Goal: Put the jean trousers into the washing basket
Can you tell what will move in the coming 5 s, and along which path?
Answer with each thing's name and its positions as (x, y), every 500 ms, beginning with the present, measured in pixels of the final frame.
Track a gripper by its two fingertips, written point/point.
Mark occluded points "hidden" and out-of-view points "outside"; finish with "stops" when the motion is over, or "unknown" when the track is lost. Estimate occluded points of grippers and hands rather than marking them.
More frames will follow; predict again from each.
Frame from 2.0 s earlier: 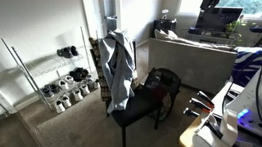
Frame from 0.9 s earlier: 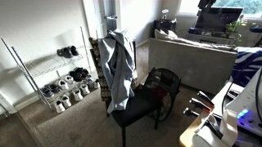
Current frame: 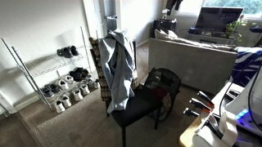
gripper: (176, 10)/(169, 15) (168, 13)/(160, 18) (164, 16)/(156, 22) (158, 18)/(150, 23) (158, 18)/(151, 23) (151, 18)/(143, 22) (130, 25)/(121, 28) (123, 31)/(114, 33) (123, 28)/(115, 30) (126, 33)/(117, 35) (126, 36)/(117, 37)

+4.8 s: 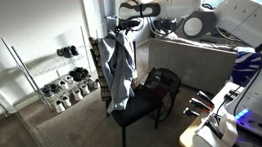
light blue jeans: (117, 68) (117, 68) (117, 68) (117, 68) (117, 67) (115, 63) (113, 56) (111, 50) (110, 48) (110, 48) (113, 47)
gripper: (126, 35)/(117, 37) (128, 39)/(119, 40) (127, 42)/(121, 43) (123, 41)/(122, 41) (120, 38)/(120, 38) (115, 21)/(114, 21) (108, 9)/(108, 8) outside outside outside outside

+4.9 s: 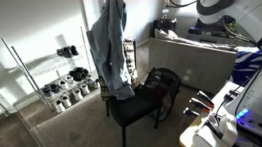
light blue jeans: (111, 47) (125, 44) (136, 41) (146, 38) (155, 35) (160, 32) (165, 32) (169, 32) (172, 33) (174, 32) (178, 30)

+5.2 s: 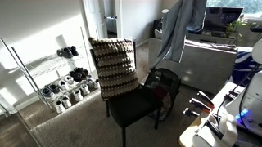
light blue jeans: (181, 28) (190, 24) (199, 29) (191, 31) (182, 33) (176, 35) (181, 34) (187, 32) (187, 32) (178, 35) (170, 37)

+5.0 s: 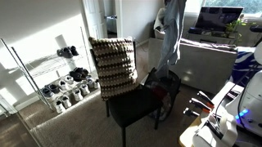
light blue jeans: (170, 37) (172, 38) (180, 41) (174, 41) (173, 42) (173, 43) (172, 44) (166, 48) (167, 52) (169, 55) (169, 56)
gripper: outside outside outside outside outside outside outside outside (171, 8)/(171, 8) (179, 16)/(179, 16) (181, 16)/(181, 16)

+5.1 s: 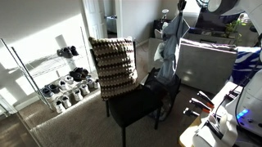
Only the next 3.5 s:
light blue jeans: (169, 56) (169, 56) (168, 58) (165, 66) (165, 71) (165, 76) (163, 81) (162, 86)
gripper: (181, 16)/(181, 16) (180, 15)/(180, 15) (180, 16)/(180, 16) (171, 35)/(171, 35) (172, 45)/(172, 45) (172, 48)/(172, 48) (174, 47)/(175, 47) (177, 45)/(179, 44)

